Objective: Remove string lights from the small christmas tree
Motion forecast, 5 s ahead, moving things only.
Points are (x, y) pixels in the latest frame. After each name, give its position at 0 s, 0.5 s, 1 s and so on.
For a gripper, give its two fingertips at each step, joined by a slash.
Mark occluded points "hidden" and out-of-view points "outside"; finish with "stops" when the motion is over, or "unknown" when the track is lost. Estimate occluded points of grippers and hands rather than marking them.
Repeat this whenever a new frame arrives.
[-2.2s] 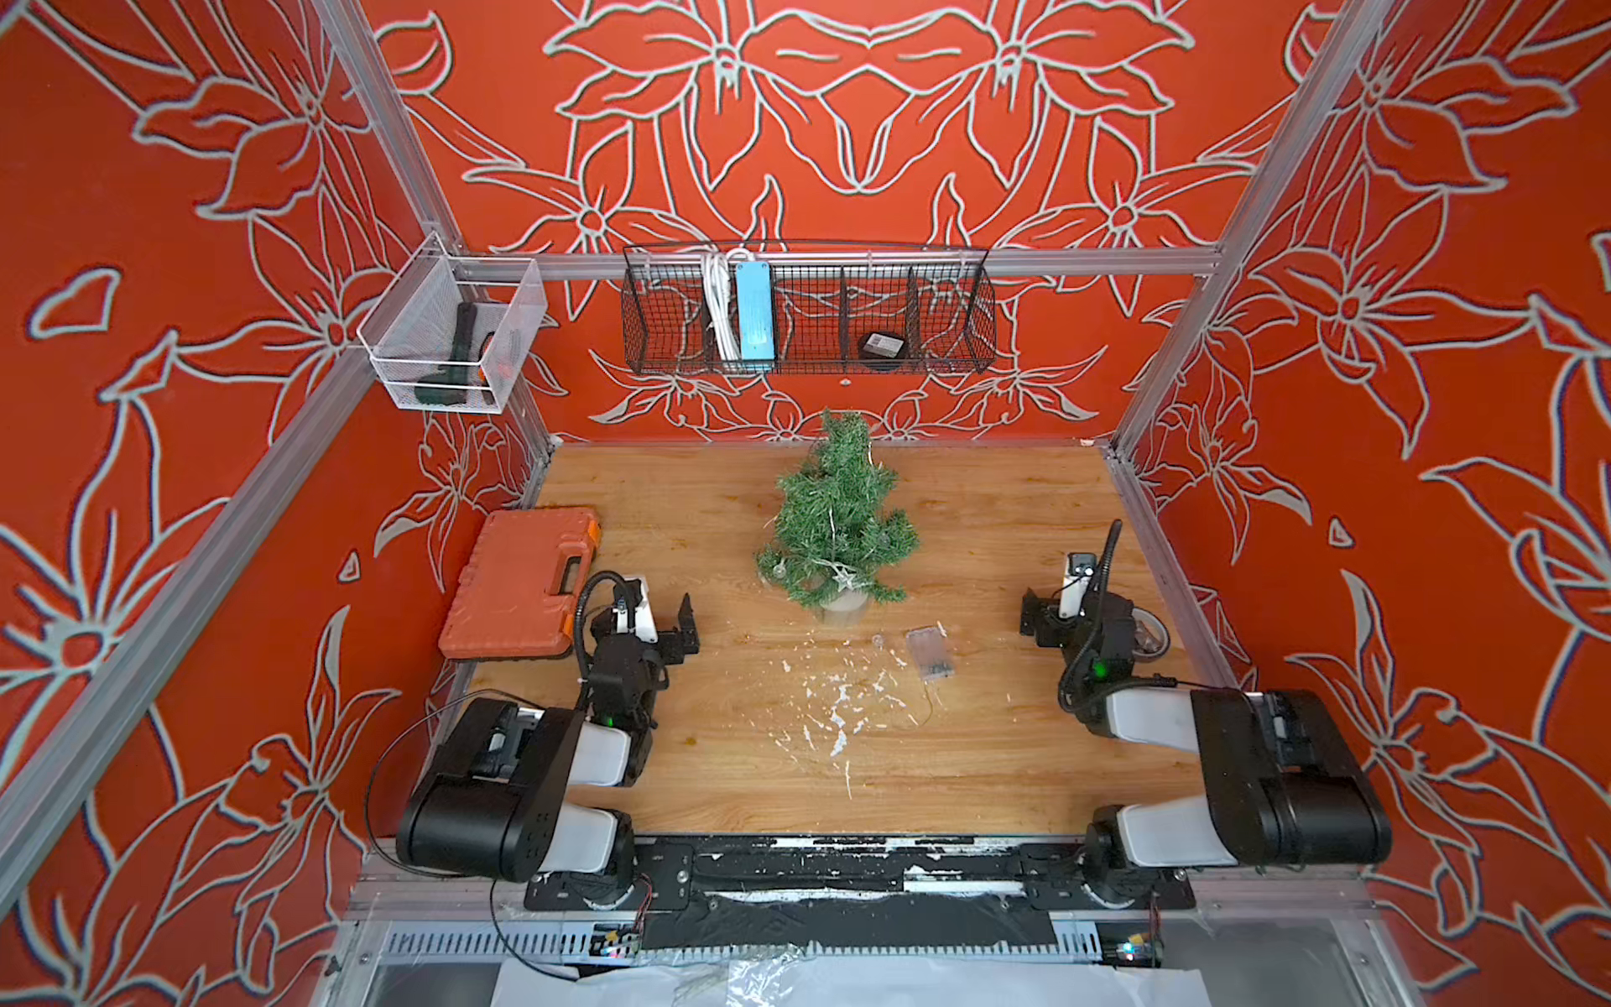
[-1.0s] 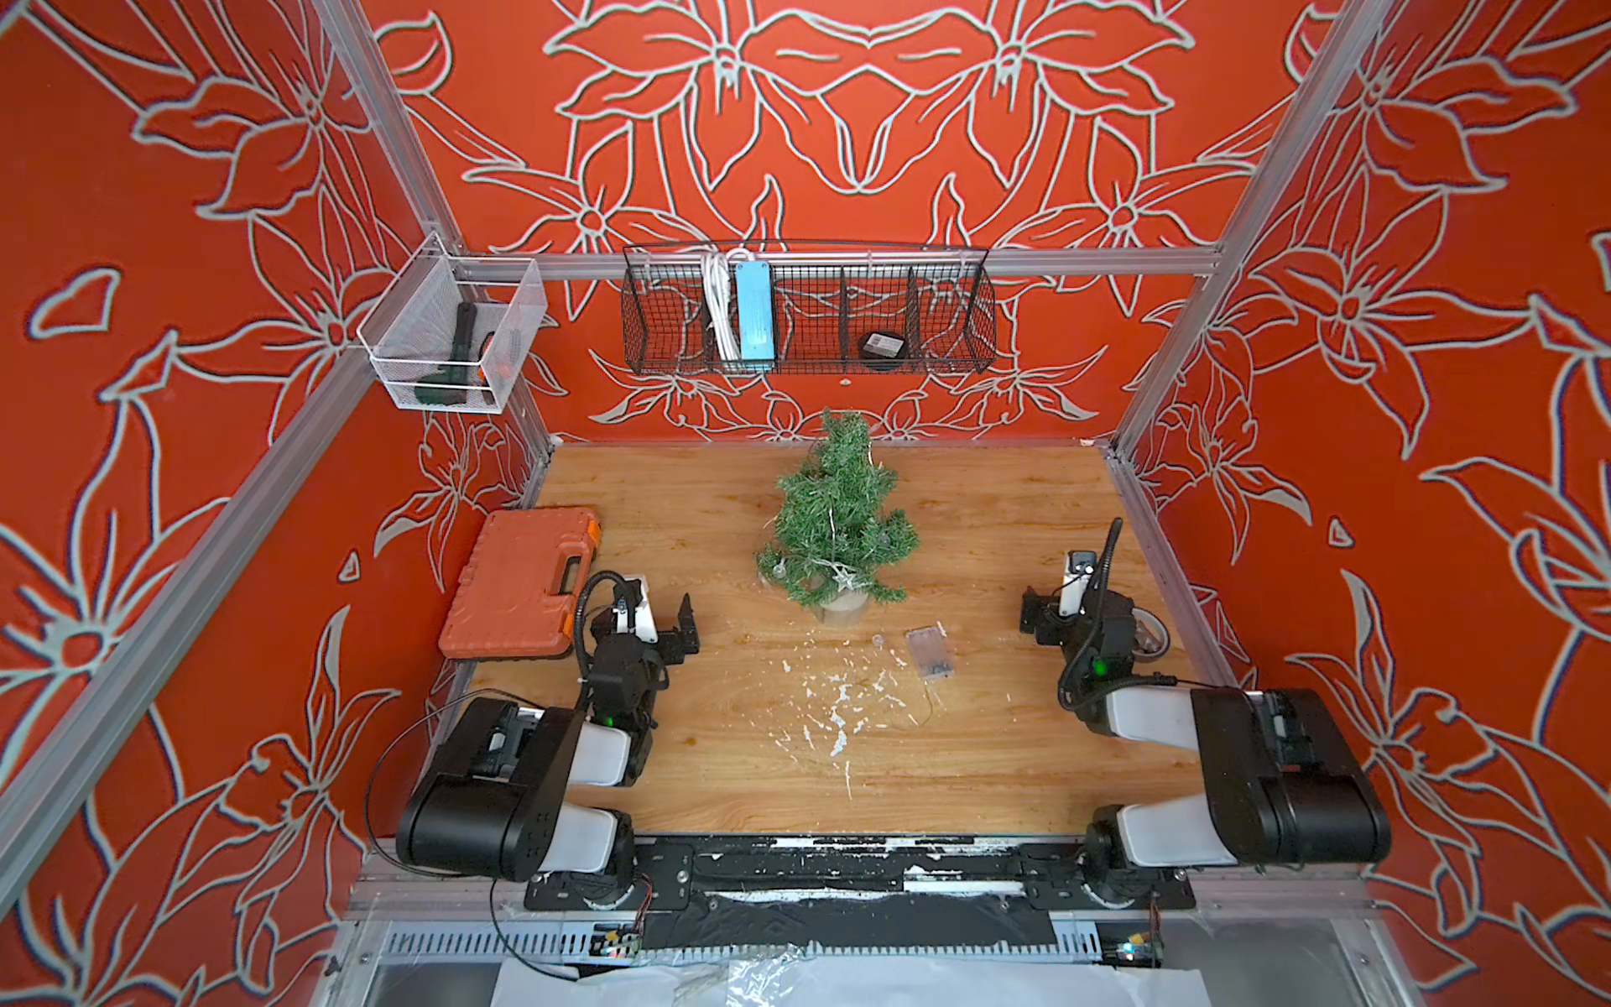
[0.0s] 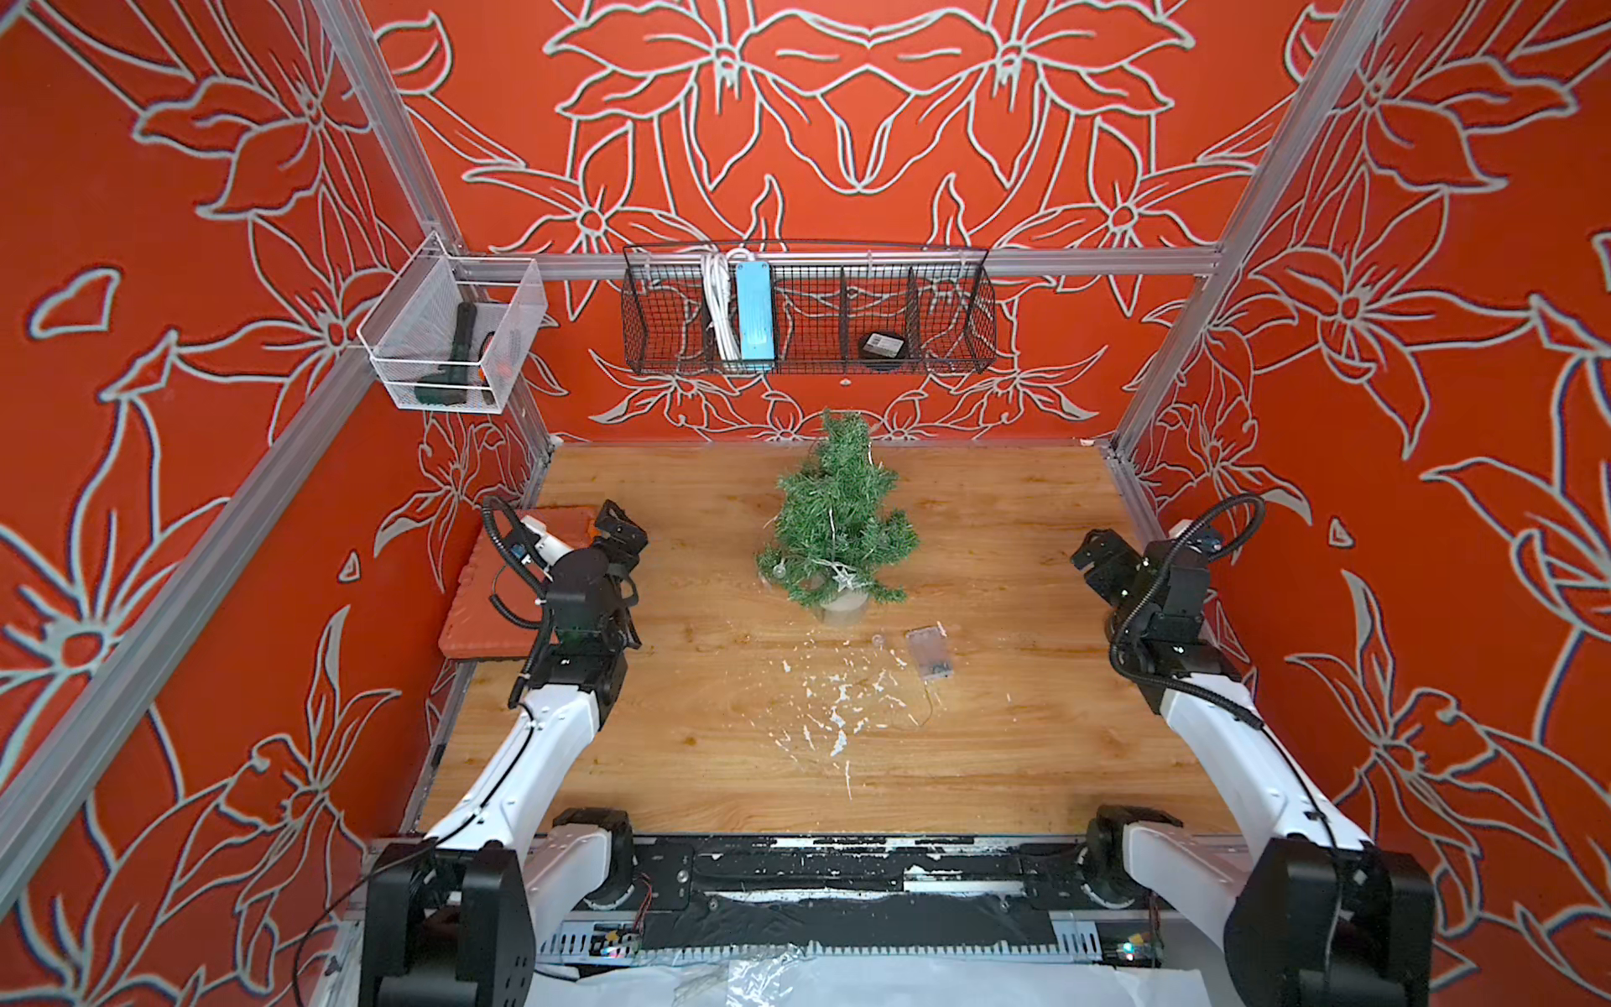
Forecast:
robot's left gripper: (575, 550)/(615, 505) (665, 498)/(705, 473) (699, 511)/(742, 495) (705, 517)/(747, 502) (706, 518)/(749, 503) (709, 515)/(751, 501) (706, 452)/(751, 442) (745, 381)/(792, 379) (793, 351)/(837, 362) (815, 363)/(841, 369) (815, 356)/(817, 356)
robot's right gripper: (1088, 533)/(1133, 575) (985, 508)/(1028, 519) (886, 533)/(912, 517) (873, 519)/(890, 508) (870, 513)/(874, 510) (878, 505)/(879, 504) (903, 467)/(905, 466) (891, 398)/(892, 397) (859, 355)/(860, 354) stops

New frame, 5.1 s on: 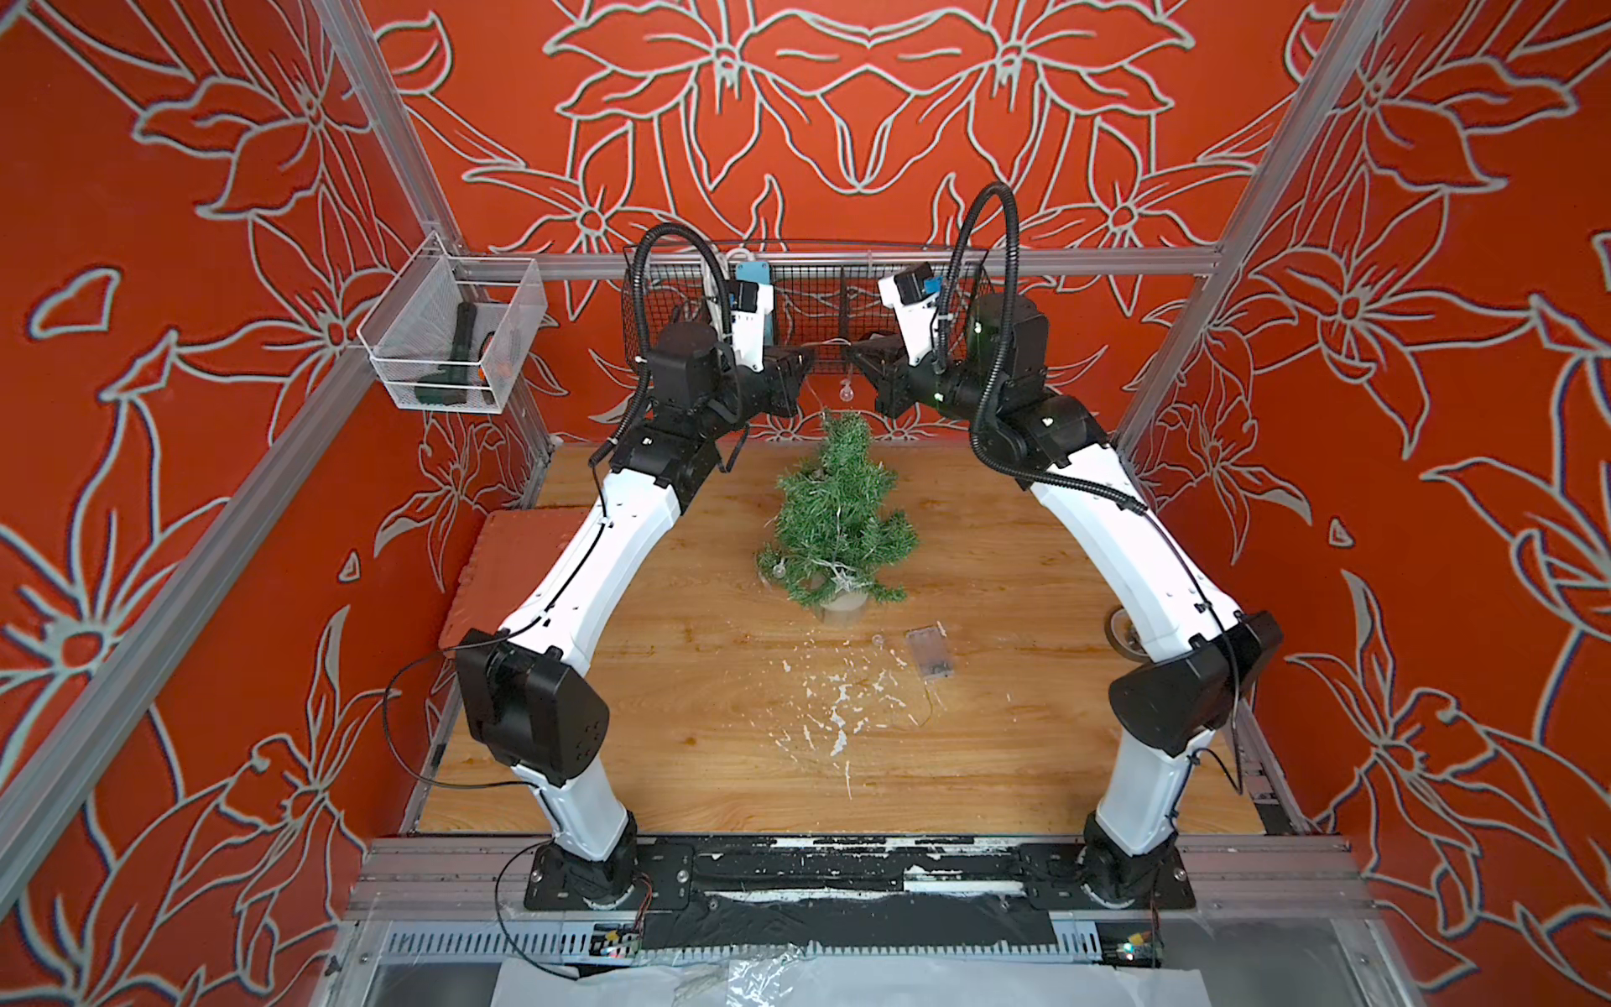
clear string lights: (846, 526) (831, 526) (827, 532) (829, 542) (834, 552) (833, 554) (833, 554) (838, 556) (847, 558) (855, 559) (862, 563)
robot's left gripper: (810, 350)/(811, 351) (774, 318)/(776, 319) (747, 319)/(749, 319) (793, 373)/(794, 374) (792, 411)/(794, 412) (794, 415)/(796, 416) (793, 419)/(795, 419) (795, 433)/(797, 434) stops
robot's right gripper: (848, 350)/(849, 350) (860, 344)/(889, 328) (908, 380)/(942, 360) (890, 498)/(919, 471) (821, 576)/(845, 538) (807, 554)/(822, 533) (815, 559)/(816, 558) (849, 582)/(850, 581) (880, 589)/(881, 588) (911, 585)/(912, 583) (935, 599)/(936, 598)

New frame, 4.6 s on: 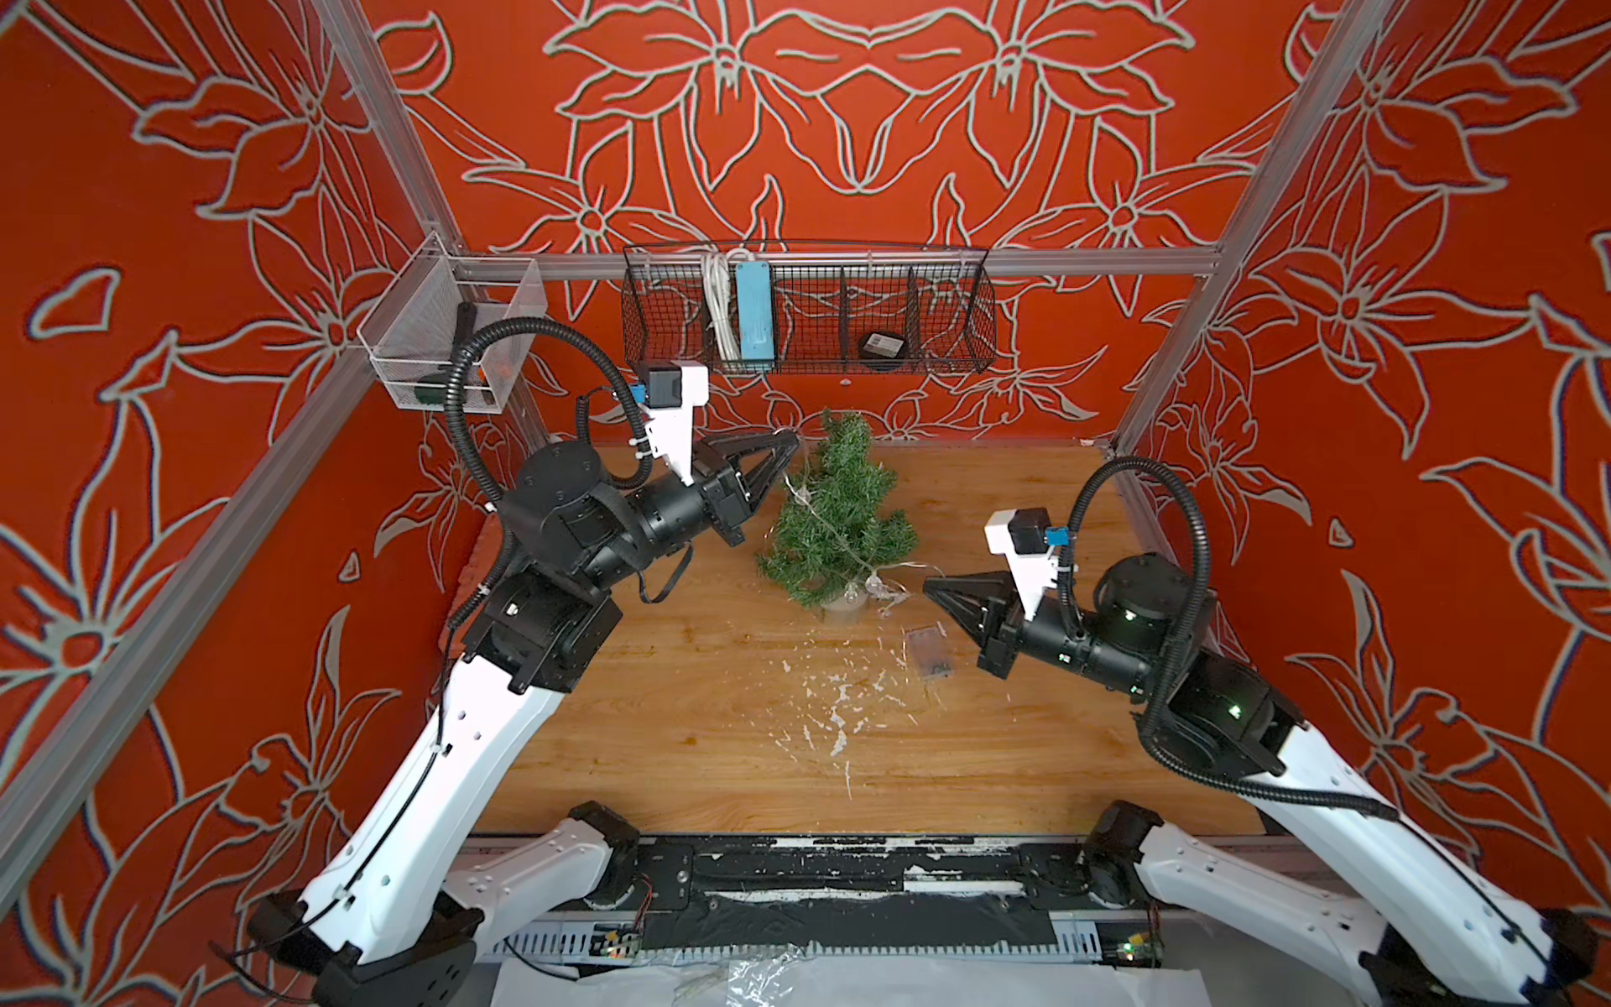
clear string lights: (858, 559) (863, 564) (848, 561) (846, 561) (844, 561) (852, 559) (858, 559) (861, 534) (888, 515) (904, 475) (892, 454)
robot's left gripper: (795, 440)/(796, 440) (800, 446)/(801, 447) (801, 450)/(802, 451) (801, 450)/(802, 451) (801, 451)/(802, 451) (801, 450)/(802, 451) (801, 450)/(802, 451) (803, 448)/(804, 449) (822, 425)/(824, 426) (858, 332)/(859, 332) (813, 281)/(814, 281)
robot's right gripper: (923, 587)/(924, 586) (924, 601)/(925, 599) (867, 605)/(868, 604) (859, 603)/(860, 602) (851, 603)/(851, 602) (873, 570)/(874, 568) (911, 577)/(912, 576) (895, 473)/(896, 472) (974, 436)/(976, 436) (1008, 382)/(1010, 382) (947, 316)/(948, 315)

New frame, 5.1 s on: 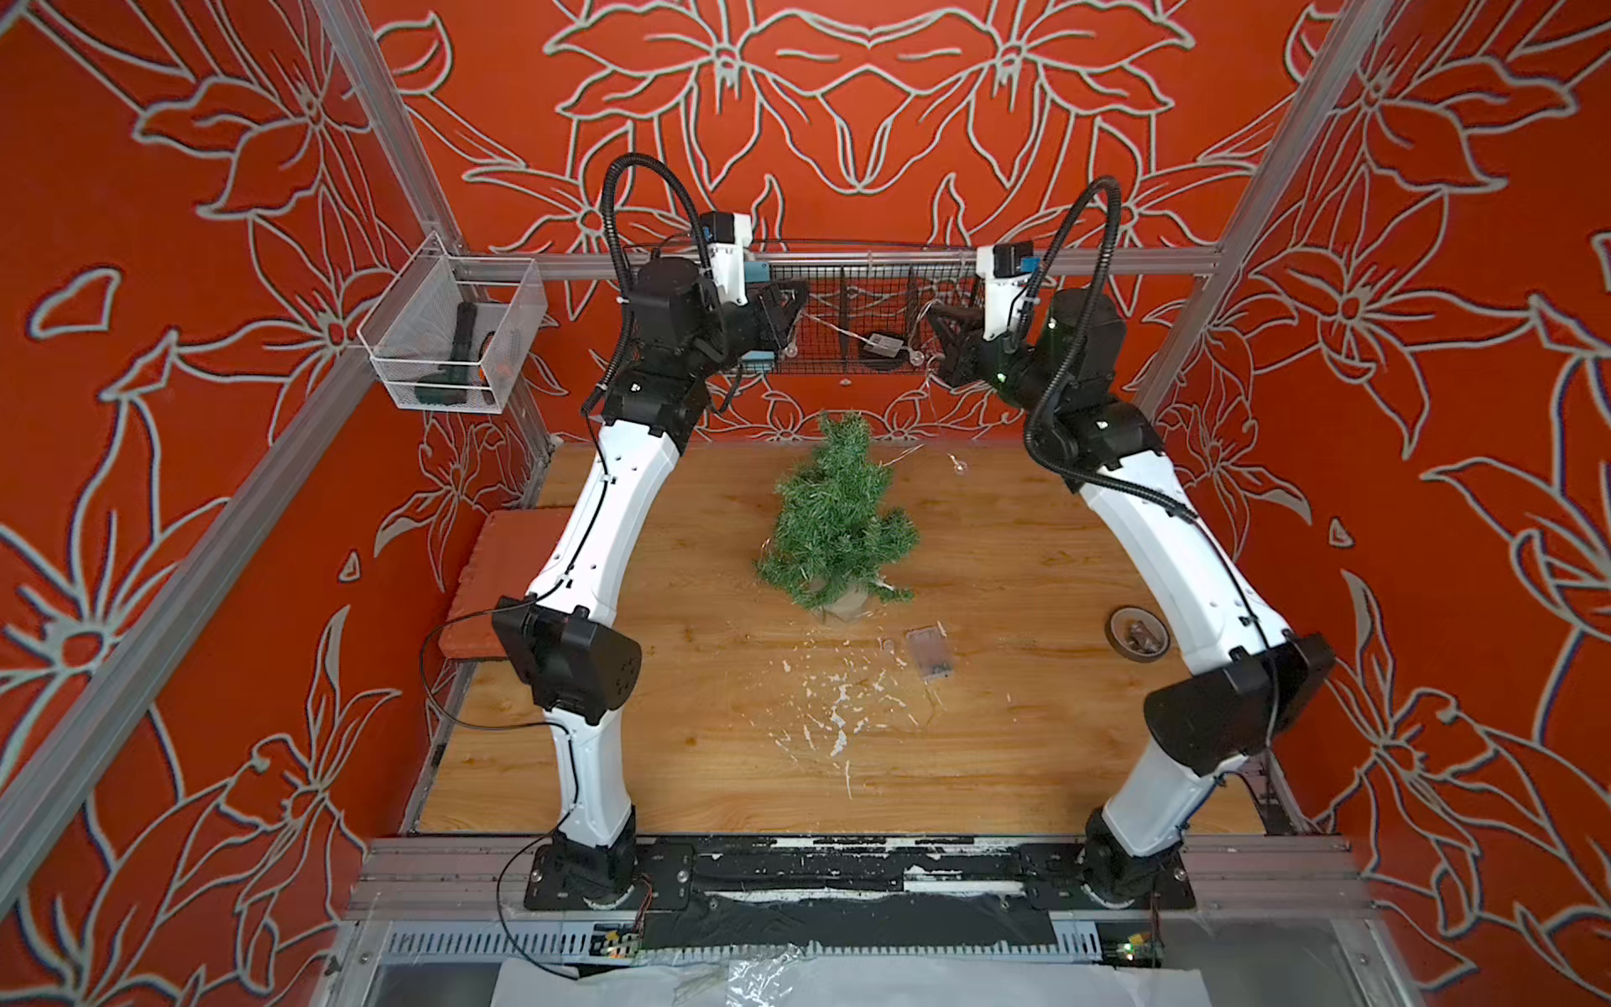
clear string lights: (889, 451) (868, 451) (865, 456) (857, 461) (844, 463) (816, 467) (782, 473) (761, 477) stops
small green christmas tree: (838, 521) (838, 521) (838, 521) (838, 521) (838, 521) (838, 521) (838, 521) (835, 507) (829, 484) (838, 498) (838, 498)
robot's left gripper: (808, 287)/(809, 287) (828, 337)/(843, 339) (857, 357)/(878, 362) (855, 356)/(863, 357) (831, 351)/(832, 351) (711, 307)/(713, 306) (619, 339)/(620, 339) (554, 323)/(555, 322) (536, 334)/(537, 333) (560, 337)/(561, 336) (580, 344)/(581, 343)
robot's right gripper: (927, 313)/(929, 312) (871, 288)/(872, 288) (854, 294)/(855, 294) (840, 313)/(840, 313) (847, 307)/(849, 306) (850, 324)/(865, 318) (881, 353)/(898, 345) (898, 379)/(917, 372) (902, 390)/(922, 382) (883, 445)/(907, 427) (790, 471)/(816, 441)

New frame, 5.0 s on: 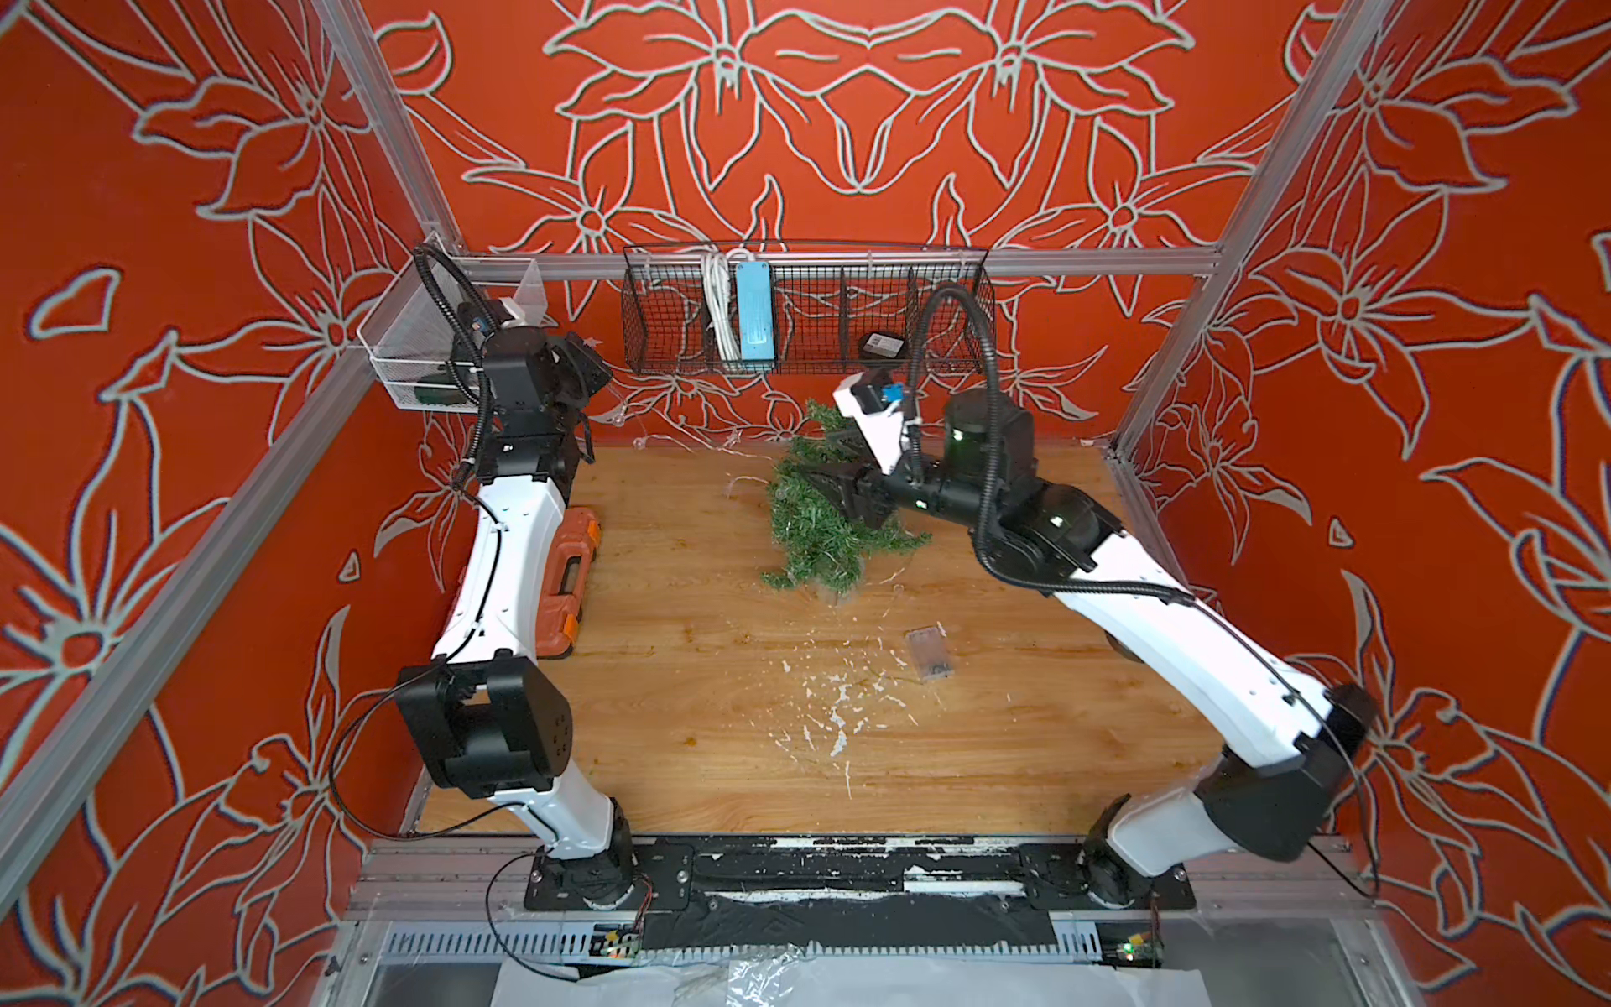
robot's left gripper: (579, 344)/(580, 343) (588, 335)/(589, 334) (594, 327)/(595, 326) (590, 304)/(591, 303) (595, 297)/(596, 296) (599, 297)/(600, 297) (616, 299)/(617, 299) (624, 300)/(625, 300) (625, 302)/(626, 301) (624, 303)/(625, 302) (621, 316)/(623, 315)
robot's right gripper: (799, 472)/(826, 441) (724, 465)/(760, 424) (719, 453)/(747, 419) (718, 462)/(743, 430) (719, 444)/(741, 417) (725, 416)/(727, 414) (739, 399)/(741, 397) (760, 381)/(762, 379) (749, 390)/(751, 388) (751, 391)/(753, 389) (718, 406)/(720, 403)

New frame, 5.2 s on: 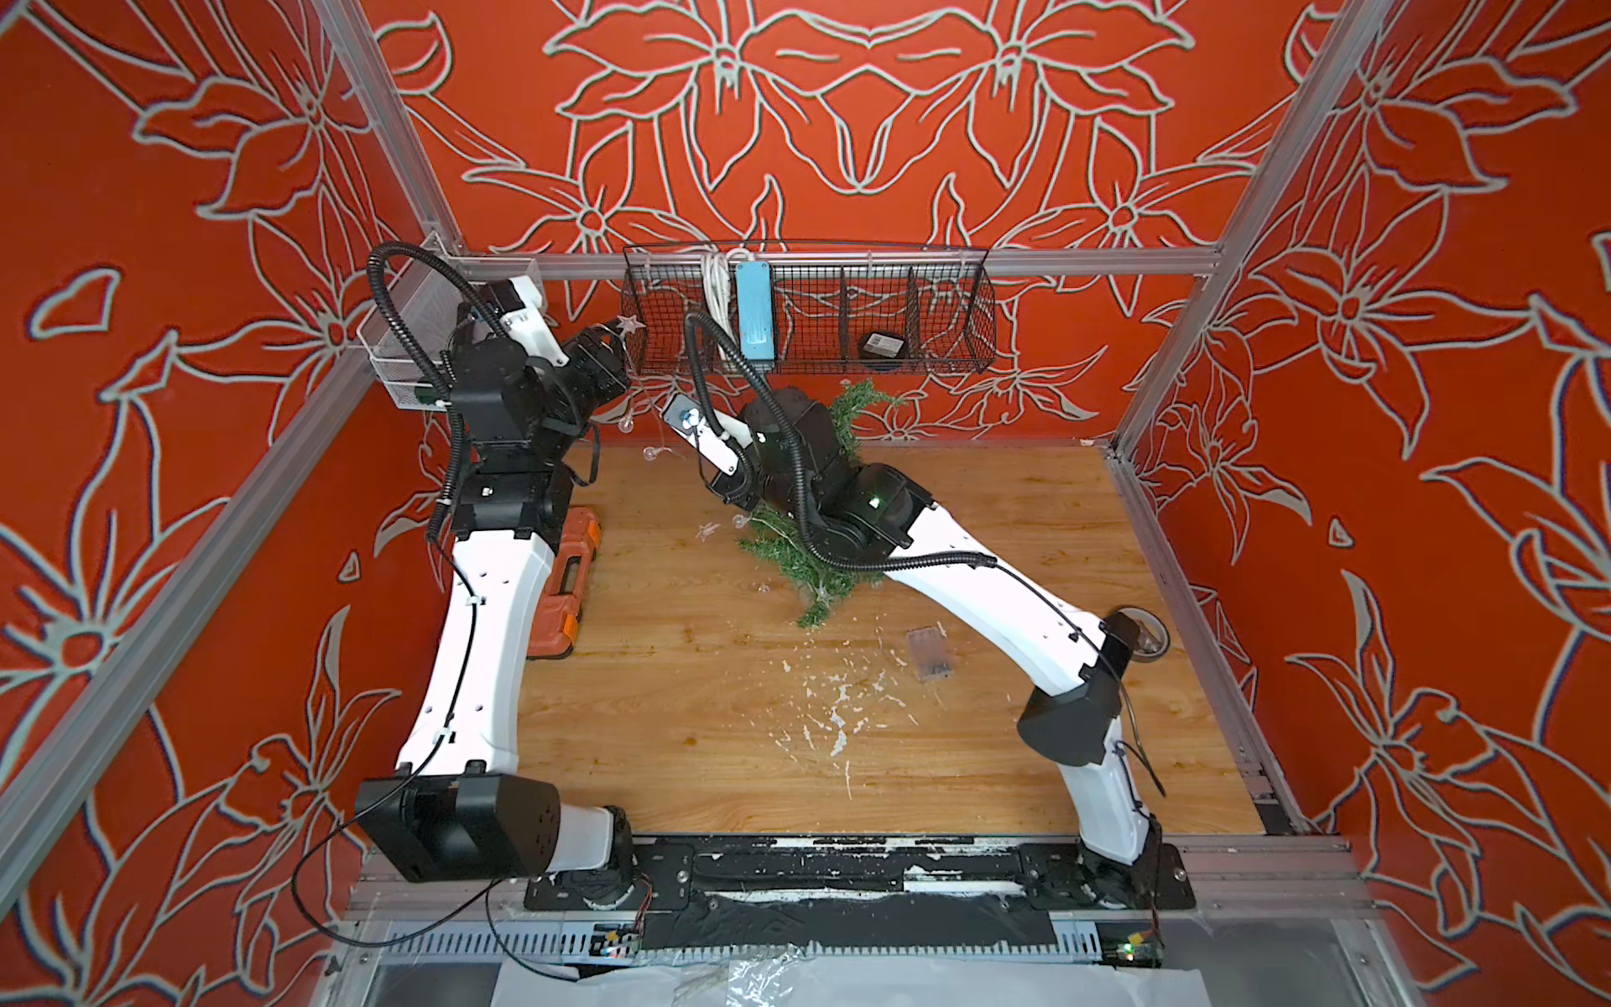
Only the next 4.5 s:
clear string lights: (750, 498) (751, 525) (764, 568) (758, 566) (759, 572) (788, 605) (835, 623) (894, 643) (912, 645) (924, 642)
robot's left gripper: (619, 325)/(620, 324) (613, 346)/(614, 346) (631, 408)/(632, 407) (594, 401)/(596, 400) (595, 391)/(597, 391) (642, 451)/(644, 451) (765, 562)/(767, 562) (868, 672)/(869, 672) (863, 657)/(902, 670) (775, 609)/(821, 617)
robot's right gripper: (709, 432)/(711, 430) (716, 489)/(718, 486) (750, 577)/(751, 575) (752, 580)/(754, 577) (731, 574)/(733, 571) (788, 641)/(790, 638) (831, 609)/(833, 607) (917, 577)/(920, 574) (990, 563)/(992, 561) (1028, 507)/(1032, 505)

